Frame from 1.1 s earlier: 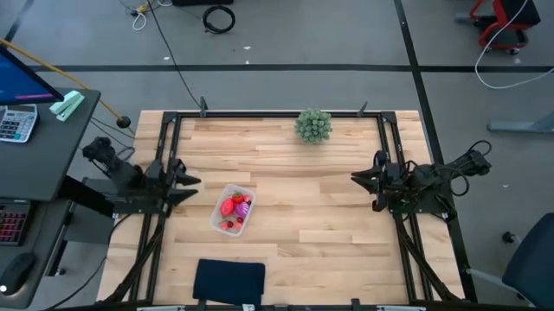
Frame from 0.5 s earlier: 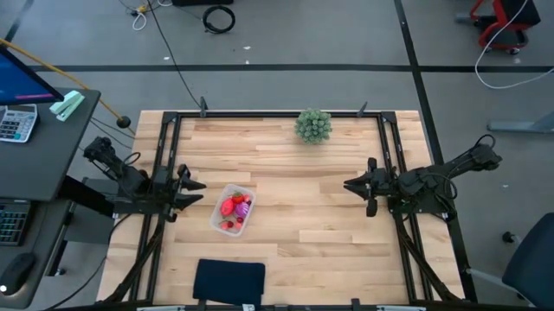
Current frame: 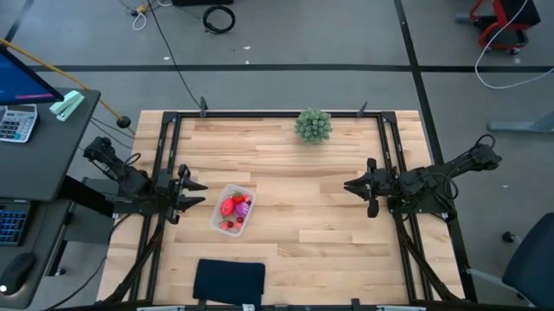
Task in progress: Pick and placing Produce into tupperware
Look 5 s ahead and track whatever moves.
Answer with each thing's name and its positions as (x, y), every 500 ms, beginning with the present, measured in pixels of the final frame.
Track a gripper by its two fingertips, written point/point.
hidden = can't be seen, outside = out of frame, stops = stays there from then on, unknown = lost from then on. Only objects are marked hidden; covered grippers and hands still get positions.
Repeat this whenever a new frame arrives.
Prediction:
robot's left gripper: (207, 188)/(205, 198) (203, 177)/(202, 186) (207, 182)/(206, 191) stops

